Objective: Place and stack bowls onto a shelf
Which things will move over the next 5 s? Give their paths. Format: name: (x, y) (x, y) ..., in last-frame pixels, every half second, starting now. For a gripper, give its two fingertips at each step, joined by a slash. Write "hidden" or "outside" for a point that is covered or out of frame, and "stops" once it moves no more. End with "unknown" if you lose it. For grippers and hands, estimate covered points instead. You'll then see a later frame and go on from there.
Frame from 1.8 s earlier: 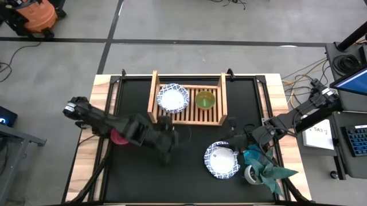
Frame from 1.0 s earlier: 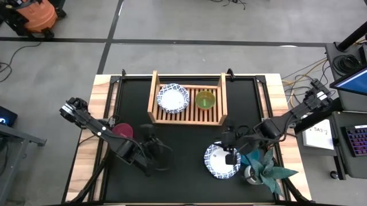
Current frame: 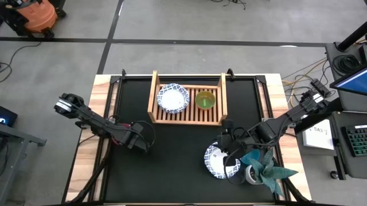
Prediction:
pink translucent bowl: (122, 134) (149, 122) (176, 110) (198, 98) (203, 94) (204, 94) (204, 97) stops
left gripper: (124, 137)/(122, 140) (149, 127)/(148, 130) (174, 118)/(174, 121) (196, 108)/(196, 110) (203, 102)/(203, 104) (204, 101)/(204, 103) (201, 100)/(200, 106) (189, 107)/(188, 115) (168, 117)/(167, 125) (163, 118)/(163, 126) (163, 118)/(163, 126)
right gripper: (213, 144)/(214, 146) (213, 144)/(214, 146) (213, 143)/(213, 146) (216, 141)/(216, 143) (225, 133)/(225, 139) (226, 132)/(227, 138) (223, 130)/(224, 137) (219, 130)/(220, 136) (221, 137)/(220, 145) (223, 141)/(221, 150) (224, 142)/(221, 151)

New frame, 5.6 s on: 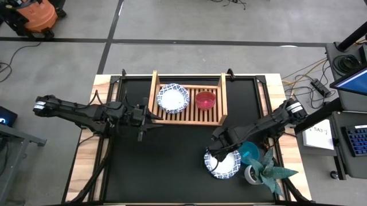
blue and white patterned bowl: (222, 160) (222, 161) (217, 160) (202, 139) (186, 117) (178, 105) (172, 97) stops
left gripper: (163, 118)/(163, 126) (163, 118)/(163, 126) (163, 118)/(163, 126) (157, 112)/(157, 120) (150, 106)/(150, 114) stops
right gripper: (224, 142)/(221, 151) (223, 145)/(222, 149) (221, 144)/(220, 147) (207, 125)/(206, 128) (193, 104)/(193, 107) (188, 94)/(187, 97) (183, 86)/(183, 89) (186, 89)/(185, 92) (187, 89)/(184, 96) (184, 95)/(182, 103) (185, 99)/(183, 106)

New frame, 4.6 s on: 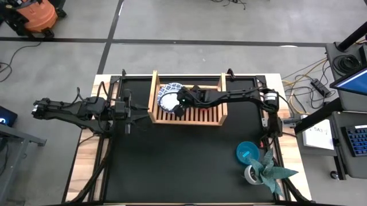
blue translucent bowl: (248, 153) (248, 153) (248, 153) (248, 153) (248, 153) (248, 153) (248, 153) (248, 153) (248, 153) (246, 151) (224, 145)
right gripper: (183, 97)/(181, 105) (185, 99)/(183, 107) (187, 102)/(186, 109) (188, 104)/(187, 111) (187, 105)/(186, 112) (187, 113)/(188, 120) (200, 123)/(202, 130) (220, 134)/(224, 141) (238, 143)/(242, 150) (239, 145)/(241, 148) (219, 145)/(221, 147)

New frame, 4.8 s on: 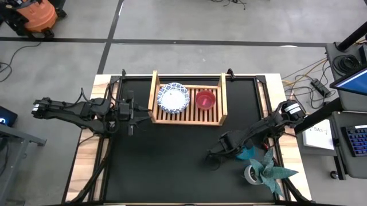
blue translucent bowl: (244, 149) (193, 140) (198, 121) (203, 102) (205, 99) stops
left gripper: (153, 110)/(153, 117) (153, 110)/(153, 117) (153, 110)/(153, 117) (153, 110)/(153, 117) (153, 110)/(153, 117) (153, 111)/(153, 118) (149, 113)/(148, 120) (142, 110)/(142, 117) (137, 108)/(137, 114) (141, 111)/(141, 117) (145, 113)/(145, 118)
right gripper: (237, 144)/(239, 146) (193, 146)/(194, 149) (194, 126)/(195, 128) (196, 106)/(196, 108) (193, 101)/(199, 105) (189, 108)/(192, 115) (205, 115)/(206, 120) (223, 116)/(224, 119) (238, 116)/(239, 119) (240, 118)/(241, 120) (235, 115)/(235, 118)

